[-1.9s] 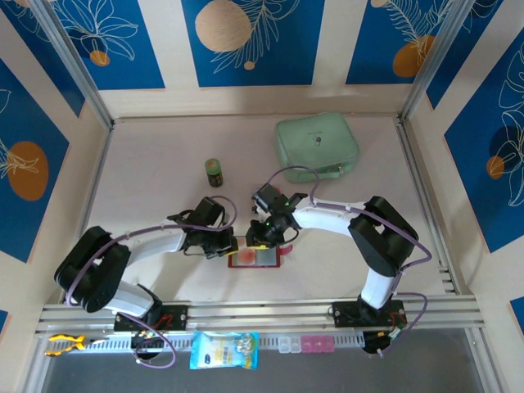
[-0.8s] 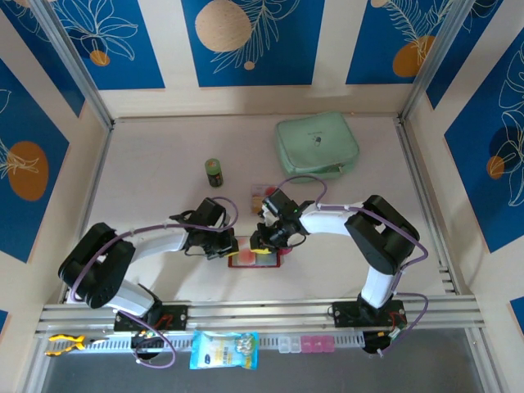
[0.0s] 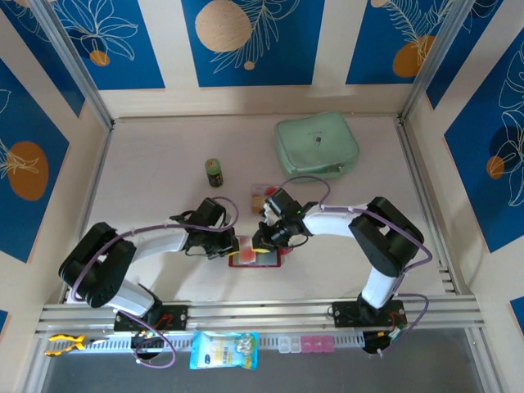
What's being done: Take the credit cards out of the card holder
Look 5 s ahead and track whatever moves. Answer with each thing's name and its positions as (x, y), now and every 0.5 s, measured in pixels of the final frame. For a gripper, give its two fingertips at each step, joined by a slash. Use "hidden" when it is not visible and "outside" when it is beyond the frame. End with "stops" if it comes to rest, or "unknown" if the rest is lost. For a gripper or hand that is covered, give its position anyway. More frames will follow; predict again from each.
red and white credit card: (248, 250) (258, 250) (260, 249) (264, 242) (267, 236) (273, 208) (270, 187) (268, 185) (268, 187) stops
robot's left gripper: (238, 251)/(238, 251) (237, 251)/(237, 251) (237, 251)/(237, 251) (237, 251)/(237, 251) (236, 249)/(237, 249) (232, 246)/(234, 245) (228, 247)/(230, 247) (223, 251)/(226, 250) (219, 248)/(223, 246) (189, 231)/(216, 227) (151, 207)/(182, 206)
robot's right gripper: (255, 248)/(256, 248) (263, 248)/(264, 248) (265, 247)/(266, 247) (267, 246)/(267, 246) (273, 234)/(273, 234) (280, 205)/(280, 205) (274, 178)/(274, 178) (276, 183)/(276, 183) (280, 188)/(281, 182) (294, 206)/(308, 185) (324, 198)/(349, 192)

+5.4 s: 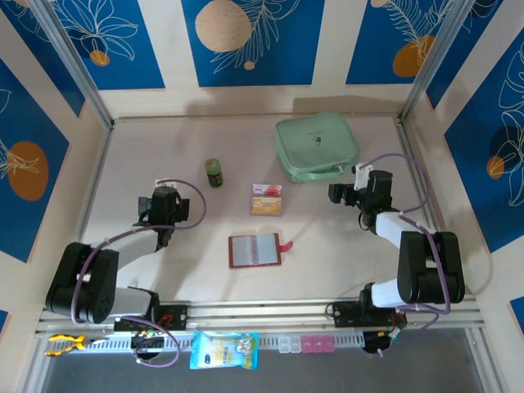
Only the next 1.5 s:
robot's left gripper: (148, 201)/(178, 202) (152, 188)/(180, 188) stops

